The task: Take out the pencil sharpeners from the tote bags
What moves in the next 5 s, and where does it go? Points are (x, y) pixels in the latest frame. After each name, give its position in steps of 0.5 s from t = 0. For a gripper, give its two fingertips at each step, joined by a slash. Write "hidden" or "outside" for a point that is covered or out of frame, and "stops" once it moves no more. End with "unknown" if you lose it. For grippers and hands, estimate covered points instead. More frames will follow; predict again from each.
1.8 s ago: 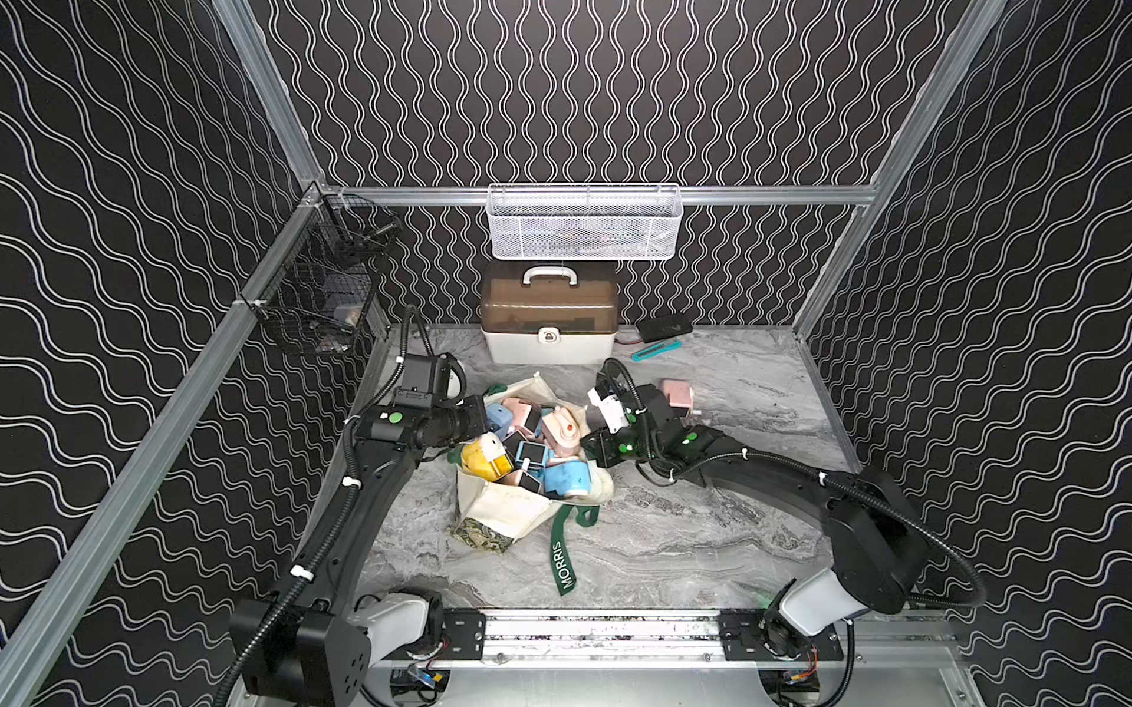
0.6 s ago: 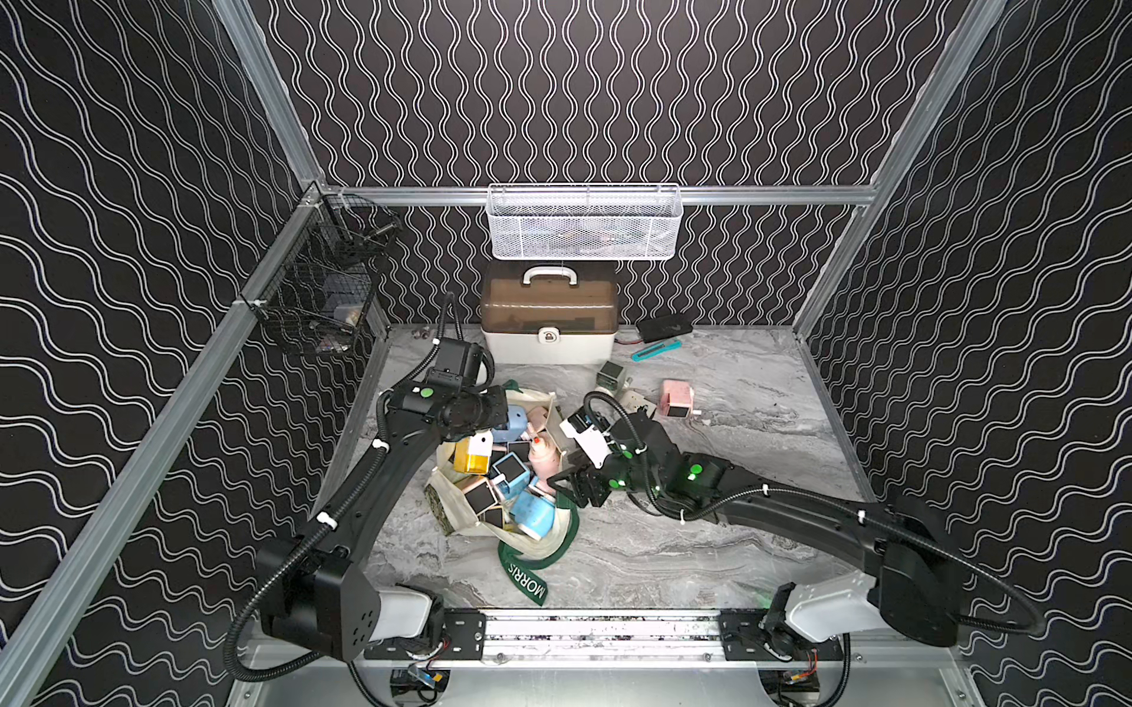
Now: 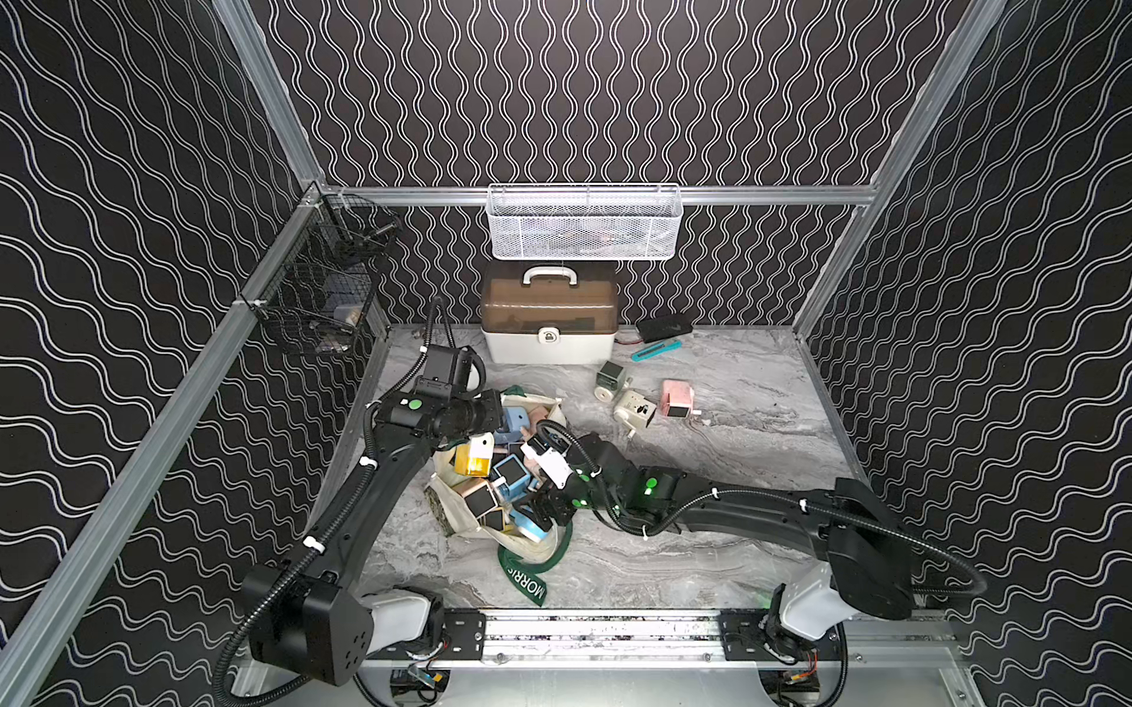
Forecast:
cream tote bag with green straps: (501, 474) (501, 474) (501, 474) (502, 474) (502, 474) (502, 474) (502, 474) (502, 474) (503, 474) (534, 471) (553, 468)
blue and black pencil sharpener: (511, 475) (511, 475) (511, 475) (511, 475) (511, 475) hidden hidden (524, 477) (550, 454) (597, 416) (637, 396)
pale pink pencil sharpener: (540, 452) (545, 447) (542, 449) (543, 447) hidden hidden hidden hidden (555, 460) (578, 443) (592, 430)
rose pink pencil sharpener: hidden hidden hidden hidden hidden hidden hidden (506, 491) (506, 490) (532, 478) (550, 469)
yellow pencil sharpener: (474, 454) (474, 454) (474, 454) (474, 454) (474, 454) (474, 454) (474, 454) (475, 454) (476, 454) (494, 452) (505, 450)
robot's right gripper: (515, 505)/(540, 473) (541, 472)/(574, 444) (499, 488)/(528, 455) (532, 478)/(565, 448) (503, 496)/(532, 464) (499, 498)/(527, 471) (504, 496)/(524, 477) (513, 497)/(533, 475) (542, 480)/(562, 456) (601, 420)/(626, 412) (604, 416)/(626, 409)

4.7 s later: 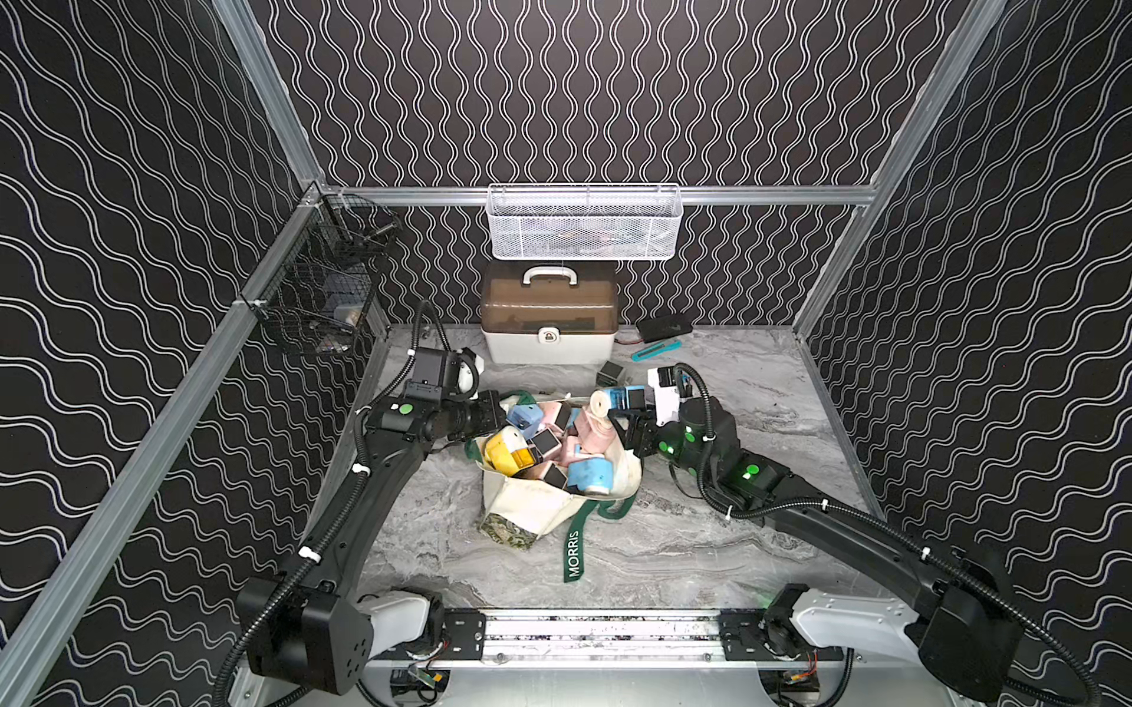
cream tote bag with green straps: (554, 468) (553, 468) (552, 467) (552, 467) (552, 467) (552, 467) (552, 467) (552, 467) (545, 466) (528, 468) (511, 476)
blue and black pencil sharpener: (617, 401) (650, 393) (683, 385) hidden hidden hidden hidden hidden (705, 411) stops
pale pink pencil sharpener: (592, 431) (592, 429) (591, 426) (589, 427) (587, 428) (587, 428) (587, 428) (587, 428) (573, 429) (546, 440) (532, 462)
rose pink pencil sharpener: (550, 470) (550, 468) (550, 465) (550, 465) (550, 465) (550, 465) (550, 465) (550, 465) (547, 467) (533, 477) (512, 495)
yellow pencil sharpener: (506, 451) (504, 449) (503, 447) (502, 447) (502, 447) (502, 447) (502, 447) (502, 447) (499, 449) (489, 453) (477, 460)
robot's right gripper: (612, 411)/(636, 406) (595, 431)/(614, 420) (650, 398)/(676, 396) (734, 394)/(760, 407) (717, 399)/(742, 409) (693, 400)/(722, 411) (671, 385)/(706, 396) (612, 422)/(640, 421) (608, 434)/(611, 433) (548, 480)/(551, 478) (550, 480)/(571, 458)

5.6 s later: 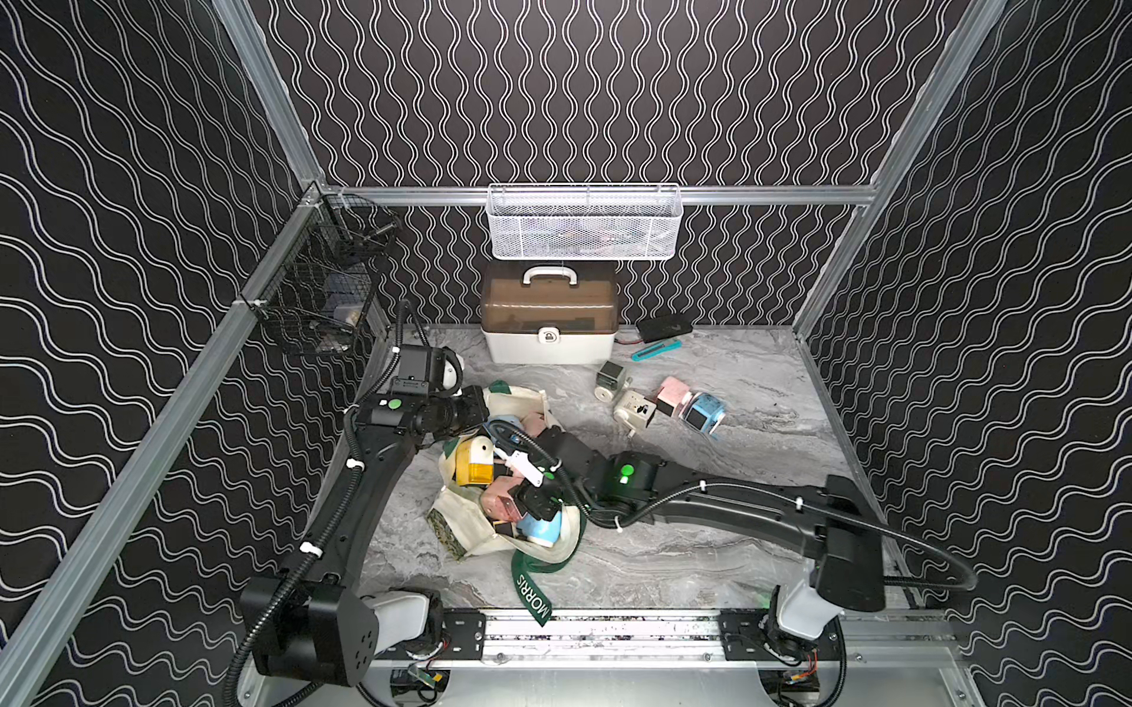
pale pink pencil sharpener: hidden hidden hidden hidden (518, 454) (524, 446) (528, 448) (531, 449) (552, 461) (600, 435) (684, 405)
rose pink pencil sharpener: (502, 500) (496, 502) (492, 503) (493, 499) (493, 496) (502, 489) (506, 486) (513, 483) stops
robot's right gripper: (511, 492)/(530, 462) (527, 480)/(542, 458) (521, 476)/(543, 446) (531, 469)/(549, 448) (530, 467)/(557, 442) (517, 461)/(554, 447) (514, 442)/(550, 444) (516, 435)/(545, 437) (523, 439)/(551, 435) (543, 438)/(569, 427) (684, 372)/(713, 382)

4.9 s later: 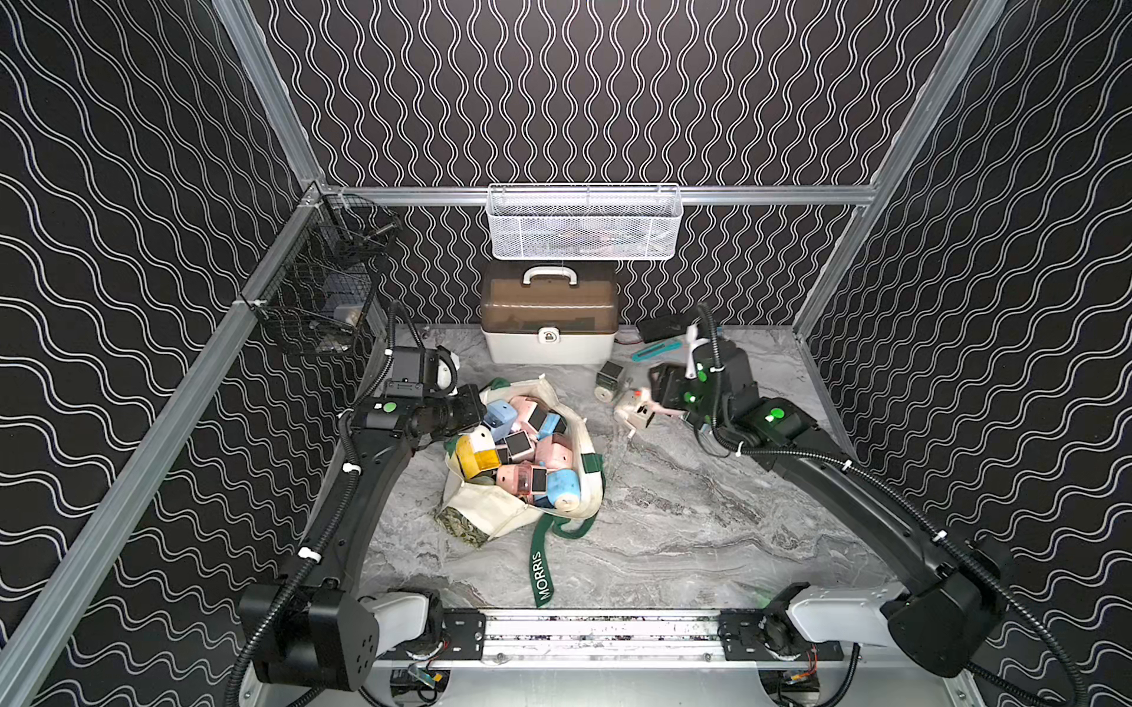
cream tote bag with green straps: (520, 463) (520, 463) (520, 463) (520, 463) (520, 463) (520, 463) (520, 463) (518, 466) (491, 499) stops
pale pink pencil sharpener: (660, 403) (733, 411) (754, 418) (750, 426) (751, 426) hidden (752, 426) stops
rose pink pencil sharpener: (518, 481) (518, 481) (518, 481) (518, 481) (518, 481) (518, 481) (518, 481) (517, 484) (486, 515) stops
robot's right gripper: (646, 373)/(676, 377) (747, 390)/(771, 409) (755, 404)/(778, 423) (746, 413)/(769, 432) (743, 398)/(772, 422) (611, 395)/(645, 395) (569, 438)/(596, 428) (566, 447)/(567, 447) (524, 513)/(527, 508) (536, 504)/(556, 469) (490, 545)/(510, 497)

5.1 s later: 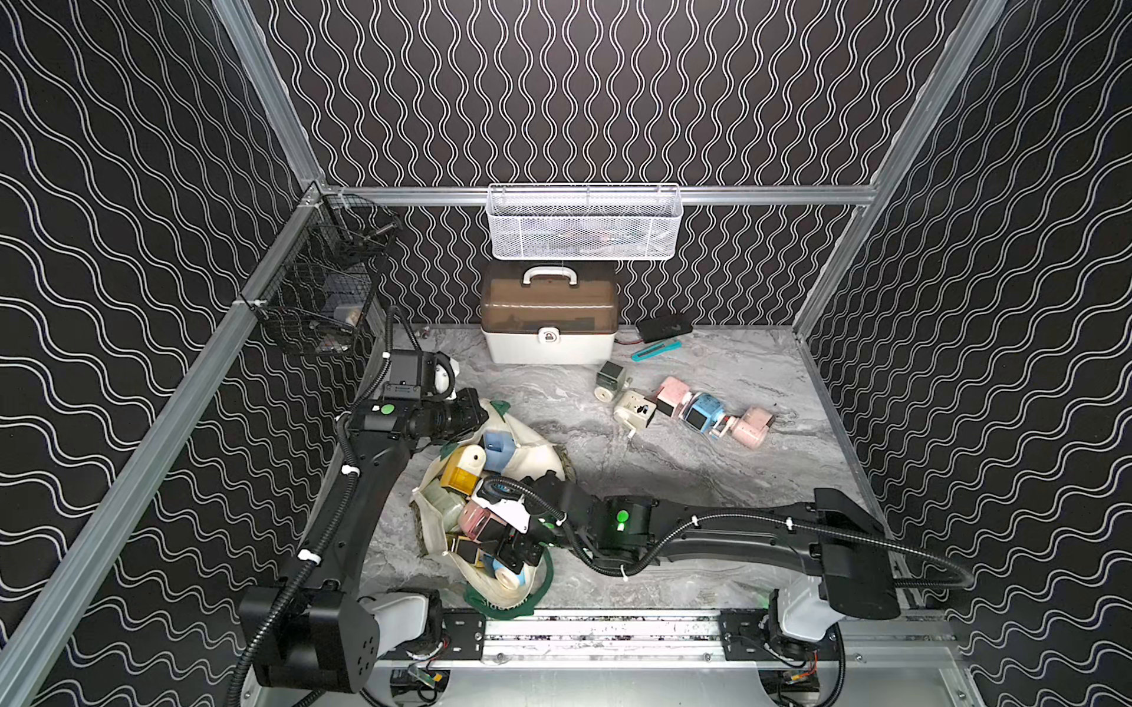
rose pink pencil sharpener: (481, 521) (480, 521) (479, 521) (478, 521) (478, 519) (486, 507) (531, 477) (616, 412) (739, 400) (804, 425) (803, 438)
robot's right gripper: (481, 545)/(503, 497) (498, 539)/(521, 490) (469, 548)/(492, 504) (476, 539)/(498, 500) (481, 535)/(495, 510) (486, 530)/(502, 502) (530, 492)/(548, 466) (604, 430)/(625, 415) (730, 381)/(752, 394) (819, 420)/(825, 445) (806, 428)/(804, 451)

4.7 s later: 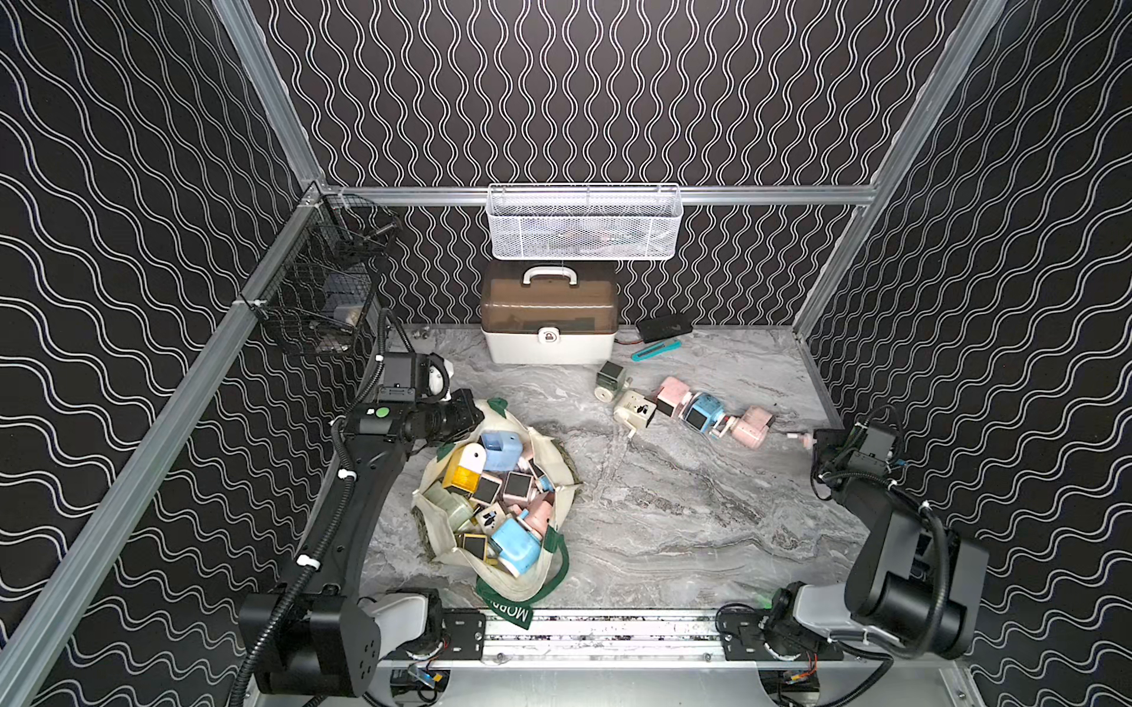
cream tote bag with green straps: (495, 504) (495, 504) (495, 504) (495, 504) (495, 504) (497, 502) (502, 497) (522, 490) (522, 484) (523, 478) (521, 472)
rose pink pencil sharpener: (814, 440) (796, 437) stops
yellow pencil sharpener: (465, 468) (465, 468) (465, 468) (465, 468) (465, 468) (467, 468) (471, 467) (491, 461) (495, 450) (497, 443) (494, 440)
robot's left gripper: (482, 414)/(482, 413) (482, 414)/(482, 413) (482, 414)/(483, 413) (481, 414)/(482, 413) (480, 413)/(481, 413) (480, 413)/(480, 413) (481, 413)/(482, 413) (507, 393)/(508, 393) (508, 382)/(509, 382) (506, 382)/(506, 381) (500, 377)/(501, 377)
robot's right gripper: (821, 430)/(820, 454) (794, 425)/(793, 448) (781, 416)/(781, 448) (784, 415)/(785, 454) (691, 373)/(712, 393) (521, 494)/(556, 464) (544, 470)/(556, 461) (580, 451)/(583, 449) (569, 456)/(572, 455) (578, 452)/(611, 437) (524, 482)/(548, 453)

